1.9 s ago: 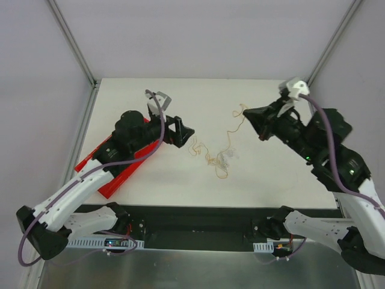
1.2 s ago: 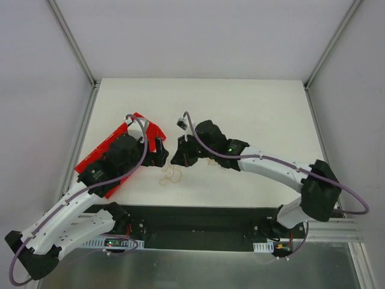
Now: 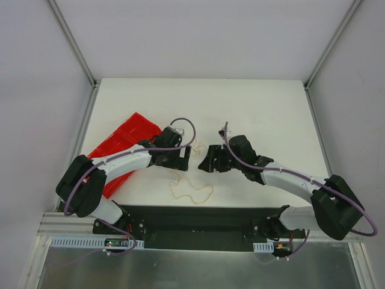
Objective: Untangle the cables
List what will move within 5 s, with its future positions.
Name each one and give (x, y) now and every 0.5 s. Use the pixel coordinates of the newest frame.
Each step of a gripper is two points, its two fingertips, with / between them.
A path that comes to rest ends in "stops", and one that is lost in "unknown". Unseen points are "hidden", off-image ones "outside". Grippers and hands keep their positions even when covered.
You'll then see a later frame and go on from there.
yellow cable: (189, 188) (194, 190) (196, 191) (191, 192) (183, 189) (182, 188) (182, 188) (182, 187) (153, 166) (130, 152) (128, 151)
robot's left gripper: (169, 165)/(188, 168) (176, 172)/(193, 178) (184, 173)/(192, 176) (177, 168)/(178, 169) (155, 141)/(156, 141) (153, 165)/(174, 165) (171, 186)/(185, 181) (182, 184)/(183, 184) (148, 148)/(149, 148) (121, 138)/(122, 138) (122, 144)/(122, 143)
robot's right gripper: (199, 167)/(210, 165) (208, 166)/(218, 166) (210, 165)/(220, 164) (206, 153)/(216, 155) (204, 150)/(214, 152) (204, 150)/(212, 151) (202, 153)/(209, 154) (205, 153)/(212, 154) stops

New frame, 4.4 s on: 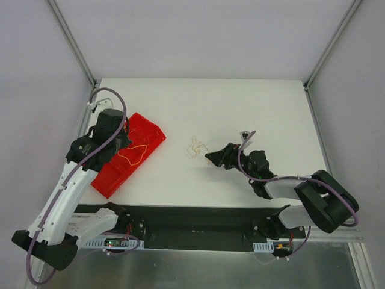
yellow cable: (202, 152) (202, 152) (202, 152) (202, 152) (202, 152) (202, 152) (202, 152) (202, 152) (209, 146) (217, 137) (225, 129)
robot's left gripper: (123, 138)/(124, 137) (122, 142)/(123, 141) (114, 143)/(114, 143) (109, 146)/(109, 145) (115, 147)/(118, 146) (116, 139)/(137, 128) (155, 132)/(175, 131) (141, 122)/(163, 121) (142, 124)/(164, 123) (143, 124)/(165, 123) (159, 126)/(176, 127)
robot's right gripper: (206, 154)/(213, 154) (205, 155)/(213, 155) (205, 156)/(212, 156) (205, 155)/(212, 156) (205, 154)/(211, 155) (204, 154)/(210, 155) (189, 145)/(200, 148) (189, 151)/(206, 149) (184, 151)/(198, 148) (203, 151)/(203, 151) (223, 118)/(223, 118)

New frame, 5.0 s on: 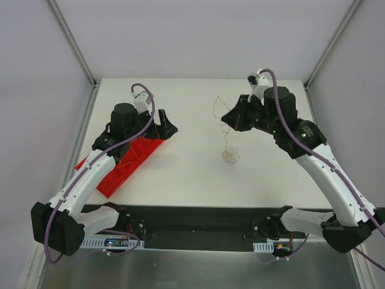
yellow cable: (224, 128) (237, 106) (250, 85) (273, 93) (208, 134) (209, 173) (202, 178) (194, 182) (188, 189) (185, 200) (185, 200)
thin dark cable: (230, 156) (234, 158) (238, 161) (239, 158) (239, 158) hidden hidden hidden (239, 158) hidden hidden
white cable: (230, 156) (234, 158) (238, 161) (239, 158) (239, 158) hidden hidden hidden (239, 158) hidden hidden
robot's left gripper: (160, 126)/(177, 128) (197, 135)/(208, 144) (239, 148)/(243, 149) (219, 142)/(226, 142) (171, 136)/(187, 144) (165, 160)/(183, 164) (155, 156)/(174, 159) (159, 164)/(178, 167) (168, 170)/(187, 175) (179, 175)/(196, 179) (177, 187)/(191, 189)
robot's right gripper: (223, 118)/(223, 118) (242, 99)/(242, 99) (251, 81)/(251, 81) (268, 75)/(268, 75) (207, 136)/(207, 136) (190, 165)/(190, 165) (179, 160)/(179, 160) (188, 175)/(189, 175) (197, 176)/(210, 175) (212, 166)/(226, 166) (211, 173)/(224, 172)

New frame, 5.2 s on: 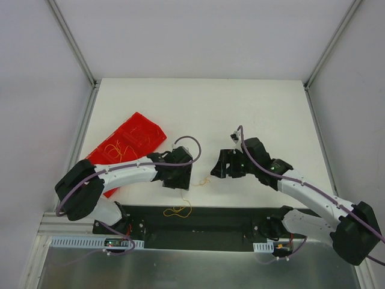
yellow cable: (185, 200) (172, 185) (144, 145) (121, 140) (122, 147) (124, 150) (127, 154) stops
robot's left gripper: (176, 187)/(188, 189) (173, 179)/(174, 179) (133, 132)/(134, 132) (100, 117)/(101, 117) (104, 136)/(104, 135) (108, 153)/(109, 152) (111, 158)/(112, 157) (111, 148)/(112, 147) (110, 148)/(113, 146) (110, 140)/(127, 127) (150, 128)/(165, 117)
robot's right gripper: (211, 173)/(224, 171) (211, 143)/(222, 143) (199, 155)/(209, 156) (200, 150)/(209, 150) (203, 149)/(210, 150) (202, 150)/(209, 150) (202, 150)/(209, 150) (202, 150)/(209, 151) (202, 150)/(209, 151) (202, 151)/(209, 152) (220, 154)/(234, 156)

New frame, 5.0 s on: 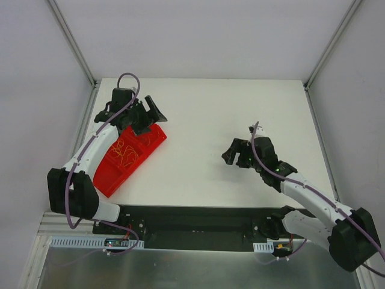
thin dark cable: hidden (239, 158) (235, 160) (225, 166) (226, 172) (218, 173) (214, 173) (214, 173) (214, 173) (214, 173) (212, 166)
white cable: hidden (239, 158) (235, 160) (225, 166) (226, 172) (218, 173) (214, 173) (214, 173) (214, 173) (214, 173) (196, 164)
robot's left gripper: (152, 129)/(166, 119) (164, 134)/(175, 124) (168, 133)/(178, 122) (175, 130)/(181, 123) (194, 142)/(200, 139) (198, 147)/(205, 146) (202, 169)/(212, 166) (207, 176)/(214, 174) (201, 175)/(212, 175) (202, 167)/(209, 167) (200, 166)/(200, 166)
robot's right gripper: (223, 155)/(238, 157) (238, 167)/(250, 167) (234, 163)/(235, 163) (219, 146)/(219, 146) (223, 178)/(223, 178) (213, 165)/(224, 166) (228, 173)/(236, 176) (224, 173)/(230, 175) (224, 173)/(225, 173) (225, 175)/(225, 175) (234, 161)/(234, 161)

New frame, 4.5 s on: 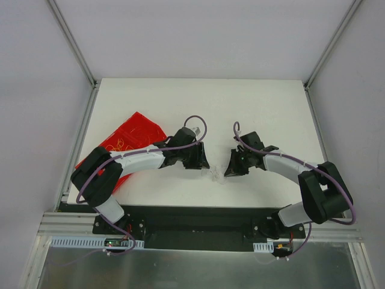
thin dark cable: (214, 173) (212, 166) (209, 160) (210, 155) (220, 157) (231, 159) (215, 162) (199, 164) (186, 165) (186, 165) (192, 165)
white cable: (214, 173) (196, 164) (178, 154) (160, 146) (143, 144) (126, 141) (142, 138) (159, 136) (179, 133) (179, 130) (181, 135)
robot's left gripper: (202, 167)/(209, 167) (200, 167)/(201, 166) (161, 143)/(162, 143) (141, 140)/(142, 140) (118, 138)/(119, 138) (70, 127)/(71, 127) (75, 111)/(76, 111) (114, 113)/(115, 113) (158, 113)/(159, 113) (168, 116)/(169, 117) (177, 122)/(178, 123)
robot's right gripper: (225, 175)/(225, 175) (234, 161)/(234, 161) (293, 148)/(293, 148) (317, 158)/(317, 158) (319, 160)/(319, 160) (320, 159)/(320, 159) (319, 159)/(319, 159) (280, 149)/(289, 154) (220, 158)/(235, 154) (196, 153)/(202, 157) (220, 155)/(226, 160)

